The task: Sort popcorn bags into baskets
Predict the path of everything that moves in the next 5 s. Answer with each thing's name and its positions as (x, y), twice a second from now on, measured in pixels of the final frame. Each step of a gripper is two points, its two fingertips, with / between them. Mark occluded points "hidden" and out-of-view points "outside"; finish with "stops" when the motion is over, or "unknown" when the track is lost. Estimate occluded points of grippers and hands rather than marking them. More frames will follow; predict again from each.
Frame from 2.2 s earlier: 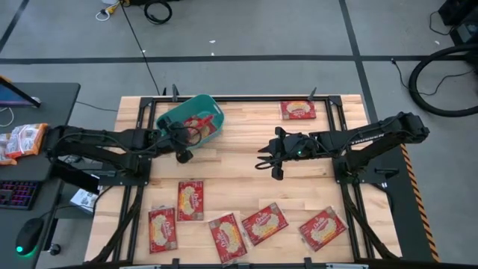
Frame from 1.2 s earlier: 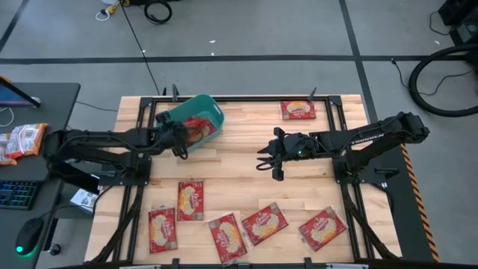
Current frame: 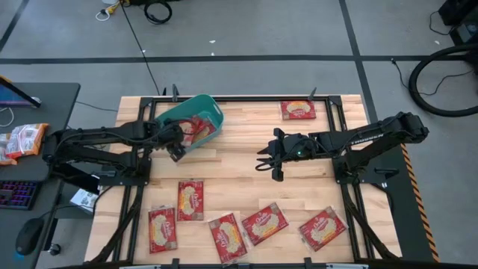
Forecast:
robot's left gripper: (173, 137)/(178, 143) (189, 132)/(194, 138) (194, 129)/(201, 135) (191, 129)/(196, 136) (190, 134)/(191, 135) (197, 131)/(197, 132) (195, 133)/(195, 135) (200, 130)/(201, 137) (214, 141)/(214, 148) (219, 144)/(220, 151) (211, 140)/(212, 146)
robot's right gripper: (257, 160)/(257, 154) (254, 165)/(255, 160) (253, 169)/(253, 163) (253, 170)/(253, 165) (253, 170)/(253, 165) (253, 172)/(253, 166) (253, 172)/(253, 167) (262, 161)/(263, 156) (274, 138)/(275, 133) (287, 125)/(289, 118) (297, 122)/(299, 114)

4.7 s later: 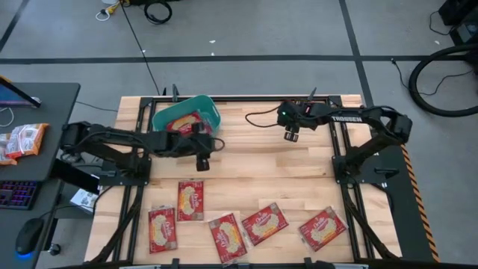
red popcorn bag: (298, 110) hidden hidden (296, 111) (272, 125) (249, 124) (225, 121) (202, 122) (189, 126) stops
robot's left gripper: (215, 142)/(216, 149) (209, 140)/(210, 146) (208, 144)/(209, 150) (209, 144)/(209, 151) (207, 135)/(210, 145) (202, 131)/(204, 140) (187, 124)/(190, 133) (182, 120)/(184, 129) (182, 120)/(184, 129) (184, 121)/(186, 130) (186, 126)/(189, 135)
robot's right gripper: (289, 124)/(291, 116) (300, 122)/(302, 114) (298, 119)/(299, 115) (293, 125)/(293, 125) (276, 135)/(276, 135) (254, 129)/(254, 129) (230, 128)/(230, 127) (206, 127)/(206, 127) (193, 130)/(193, 130) (196, 133)/(195, 127) (199, 150)/(198, 142)

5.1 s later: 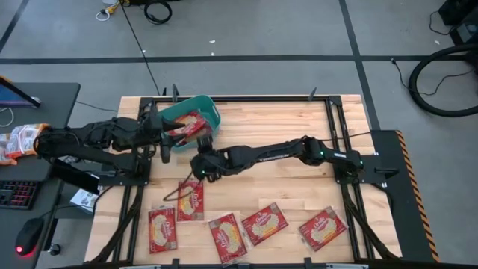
robot's left gripper: (186, 125)/(189, 134) (183, 129)/(187, 137) (188, 141)/(190, 150) (190, 142)/(192, 150) (190, 143)/(192, 151) (188, 144)/(190, 152) (188, 144)/(190, 152) (187, 144)/(190, 152) (187, 145)/(189, 153) (189, 147)/(190, 155) (198, 165)/(198, 174)
robot's right gripper: (200, 157)/(198, 149) (211, 187)/(207, 181) (228, 189)/(225, 182) (249, 206)/(247, 198) (260, 230)/(259, 221) (270, 240)/(268, 232) (271, 242)/(269, 234) (271, 237)/(269, 230) (269, 233)/(269, 232) (265, 225)/(265, 225) (264, 225)/(263, 223)

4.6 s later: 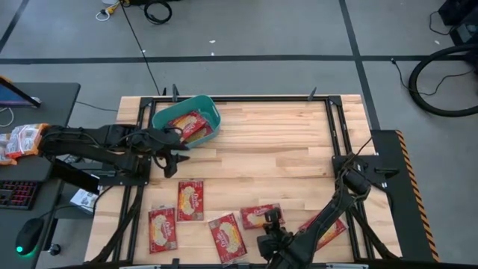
red popcorn bag: (262, 216) (262, 217) (261, 218) (261, 216) (259, 212) (254, 208) (245, 204) (240, 198) (235, 198) (232, 197) (222, 175)
robot's left gripper: (189, 150)/(191, 158) (199, 167)/(199, 176) (197, 165)/(197, 174) (194, 162)/(194, 171) (194, 163)/(193, 172) (204, 177)/(202, 188) (214, 182)/(211, 196) (223, 191)/(219, 205) (225, 193)/(222, 203) (224, 197)/(224, 199) (211, 174)/(211, 176)
robot's right gripper: (264, 225)/(264, 225) (263, 230)/(263, 226) (261, 235)/(260, 225) (262, 229)/(262, 222) (262, 224)/(262, 224) (256, 217)/(256, 217) (245, 211)/(245, 211) (242, 204)/(242, 204) (236, 199)/(236, 199) (232, 202)/(233, 200) (243, 194)/(245, 187)

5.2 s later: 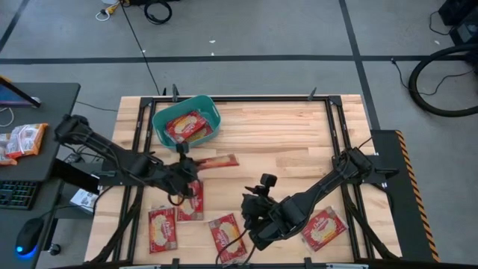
red popcorn bag: (217, 162) (208, 148) (198, 129) (195, 124) (194, 122) (193, 120) stops
red popcorn bag: (190, 200) (190, 200) (190, 200) (190, 200) (190, 200) (190, 200) (190, 200) (190, 200) (190, 200) (197, 198) (203, 196)
robot's left gripper: (205, 163)/(205, 165) (199, 148)/(199, 150) (189, 132)/(190, 133) (183, 120)/(184, 121) (181, 121)/(183, 123) (178, 114)/(182, 122) (183, 113)/(187, 122) (188, 174)/(185, 182) (187, 189)/(183, 197) (188, 196)/(183, 203) (202, 190)/(199, 198)

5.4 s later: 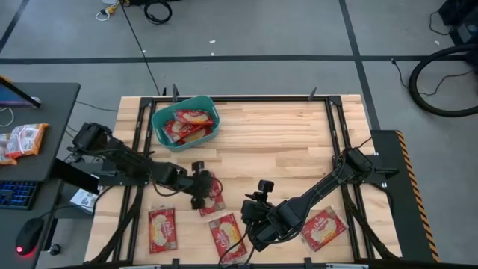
red popcorn bag: (208, 194) (208, 194) (208, 194) (209, 194) (211, 193) (210, 184) (207, 159) (202, 133) (198, 122) (196, 123) (193, 124)
robot's left gripper: (212, 184)/(212, 191) (204, 195)/(199, 201) (201, 192)/(195, 200) (203, 192)/(198, 199) (202, 197)/(201, 198) (203, 190)/(203, 190) (201, 161)/(201, 161) (193, 133)/(193, 133) (185, 116)/(185, 116) (188, 121)/(188, 121) (189, 126)/(189, 128)

